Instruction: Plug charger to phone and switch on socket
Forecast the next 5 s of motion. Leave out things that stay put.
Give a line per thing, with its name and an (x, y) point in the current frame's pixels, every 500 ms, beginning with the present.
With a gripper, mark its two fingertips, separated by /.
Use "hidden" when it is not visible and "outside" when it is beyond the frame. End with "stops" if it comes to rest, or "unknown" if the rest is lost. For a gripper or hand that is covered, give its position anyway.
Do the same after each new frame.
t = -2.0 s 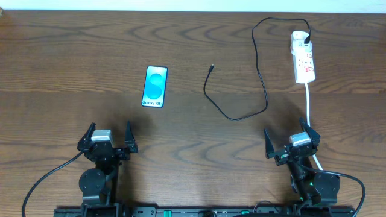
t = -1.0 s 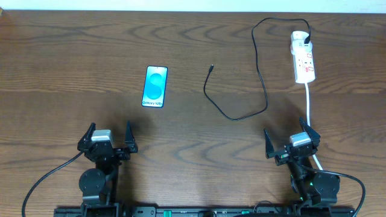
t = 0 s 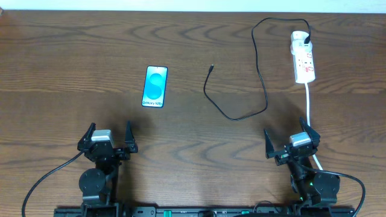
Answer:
robot's left gripper: (95, 124)/(128, 123) (93, 121)/(127, 120) (95, 95)/(131, 97) (104, 78)/(138, 79) (110, 80)/(141, 77) (111, 80)/(142, 76) (124, 78)/(153, 74) (130, 75)/(157, 73) (129, 77)/(156, 77) (127, 77)/(155, 77) (131, 83)/(158, 84)
robot's right gripper: (265, 129)/(298, 119) (265, 129)/(298, 119) (265, 129)/(298, 119) (265, 129)/(298, 119) (264, 130)/(296, 120) (272, 119)/(306, 109) (279, 93)/(315, 83) (276, 95)/(310, 85) (271, 97)/(304, 89) stops

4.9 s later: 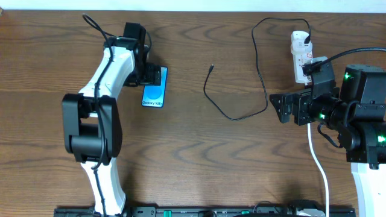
robot's left gripper: (130, 82)/(156, 83) (140, 80)/(165, 84) (140, 81)/(166, 85) (141, 78)/(166, 82) (141, 77)/(166, 81) (139, 77)/(165, 81) (139, 77)/(165, 81) (139, 80)/(165, 84) (143, 81)/(168, 86) stops

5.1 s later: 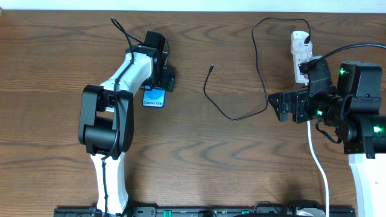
blue-screen smartphone: (155, 87) (156, 87) (156, 87) (156, 87) (156, 85) (157, 84) (157, 85) (156, 86) (156, 84) (153, 80) (151, 75)
robot's left gripper: (145, 83)/(169, 87) (147, 83)/(167, 87) (147, 83)/(166, 87) (147, 83)/(166, 87) (148, 81)/(167, 85) (148, 82)/(166, 84) (148, 82)/(166, 85) (147, 83)/(166, 86) (147, 83)/(166, 84) (143, 73)/(163, 69) (138, 82)/(154, 67)

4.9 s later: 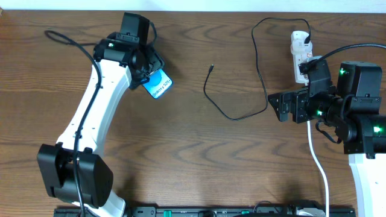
blue-screen smartphone: (149, 75) (158, 77) (167, 75) (174, 70) (180, 65) (179, 66) (178, 71) (176, 72) (176, 72) (176, 72) (173, 75)
robot's left gripper: (138, 78)/(156, 64) (151, 88)/(162, 68) (159, 86)/(162, 62) (173, 83)/(173, 58) (180, 82)/(181, 56) (179, 82)/(180, 56) (176, 84)/(180, 60) (174, 84)/(178, 61) stops
robot's right gripper: (270, 97)/(301, 90) (270, 98)/(301, 91) (269, 99)/(301, 92) (269, 99)/(299, 92) (267, 98)/(297, 92) (264, 93)/(294, 87) (232, 75)/(257, 73) (203, 67)/(225, 64) (189, 71)/(211, 69) (189, 70)/(211, 69) (178, 71)/(196, 70)

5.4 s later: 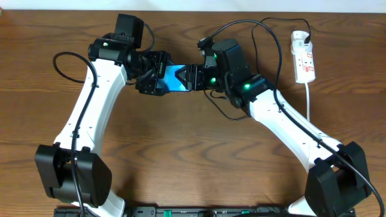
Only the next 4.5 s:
blue-screen smartphone: (169, 78) (167, 78) (165, 78) (165, 78) (168, 79) (173, 79) (180, 73) (187, 64) (190, 43) (192, 21)
robot's left gripper: (168, 90)/(173, 66) (164, 89)/(170, 66) (163, 88)/(169, 66) (162, 88)/(168, 66) (162, 86)/(168, 64) (165, 75)/(165, 74) (165, 75)/(165, 74) (154, 81)/(162, 63) (153, 59)/(168, 45) (150, 37)/(158, 20)
robot's right gripper: (176, 74)/(189, 73) (174, 75)/(183, 75) (173, 74)/(178, 74) (173, 75)/(177, 75) (173, 75)/(176, 75) (175, 76)/(175, 76) (187, 67)/(187, 67) (196, 63)/(196, 63) (199, 45)/(199, 45) (204, 22)/(204, 22)

